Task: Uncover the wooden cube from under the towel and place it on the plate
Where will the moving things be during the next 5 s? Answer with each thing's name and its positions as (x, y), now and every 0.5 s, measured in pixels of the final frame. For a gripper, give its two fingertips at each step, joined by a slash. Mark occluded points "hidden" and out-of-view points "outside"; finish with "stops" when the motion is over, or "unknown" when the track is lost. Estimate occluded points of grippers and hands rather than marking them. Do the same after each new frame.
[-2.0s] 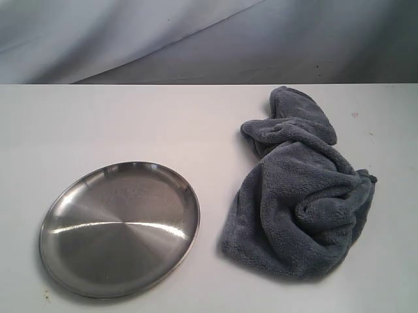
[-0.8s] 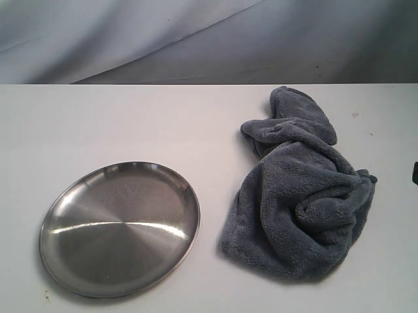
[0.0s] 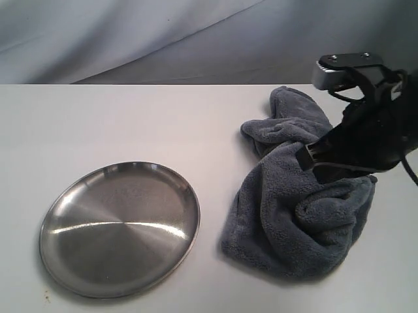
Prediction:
robot's right gripper: (320, 175)/(320, 175) (281, 182)/(323, 177) (289, 178)/(336, 176) (291, 177)/(337, 174) (291, 178)/(337, 175) (341, 125)/(373, 121) (316, 107)/(316, 107) (226, 114)/(226, 114) (176, 173)/(176, 173) (246, 234)/(246, 234) (360, 219)/(360, 219)

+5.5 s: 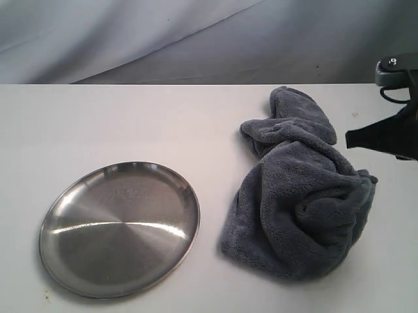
grey towel: (299, 190) (299, 190) (299, 190) (299, 190) (299, 190) (299, 190) (299, 190) (299, 190) (301, 193) (299, 187) (286, 148)
robot's right gripper: (398, 149)/(398, 149) (327, 117)/(327, 117) (233, 115)/(233, 115) (212, 186)/(212, 186) (275, 240)/(275, 240) (323, 253)/(323, 253) (336, 193)/(336, 193) (283, 199)/(333, 198) (288, 225)/(332, 221) (320, 218)/(328, 216) (335, 141)/(345, 140)

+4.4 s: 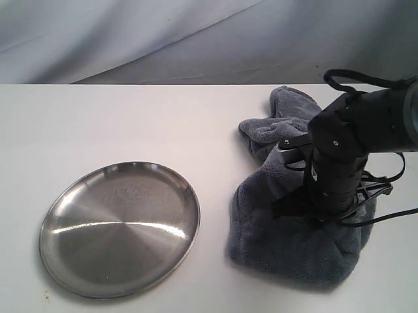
grey towel: (302, 195) (289, 156) (276, 117) (263, 78) (250, 102) (248, 134) stops
robot's right gripper: (318, 229)/(326, 227) (334, 156)/(345, 155) (316, 45)/(327, 45) (270, 2)/(280, 3) (237, 37)/(245, 38) (226, 99)/(233, 100) (218, 131)/(228, 131) (205, 129)/(260, 125) (246, 133)/(299, 100) (251, 138)/(292, 100) (273, 133)/(312, 98)

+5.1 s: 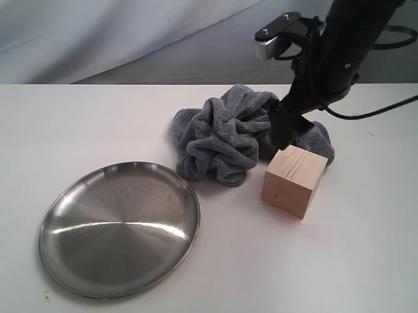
wooden cube: (295, 181) (295, 181) (295, 181) (295, 181) (294, 182) (290, 183) (273, 183) (278, 161) (181, 199) (131, 192) (134, 199)
robot's right gripper: (277, 143)/(313, 108) (281, 167)/(315, 134) (275, 182)/(307, 151) (274, 188)/(305, 158) (273, 197)/(306, 168) (273, 190)/(307, 174) (249, 194)/(288, 178) (246, 159)/(297, 153) (149, 189)/(205, 190) (95, 181)/(152, 185) (115, 181)/(171, 181)

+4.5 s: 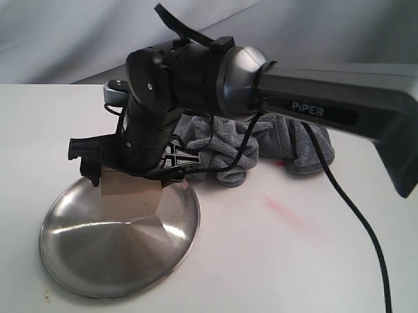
wooden cube: (131, 192) (134, 199) (137, 207) (140, 215) stops
robot's right gripper: (95, 181)/(152, 185) (115, 181)/(171, 181) (110, 205)/(165, 204) (104, 205)/(165, 204) (123, 202)/(174, 192) (185, 205)/(185, 205) (218, 223)/(218, 223) (247, 247)/(247, 247) (310, 224)/(310, 224) (364, 216)/(364, 216) outside

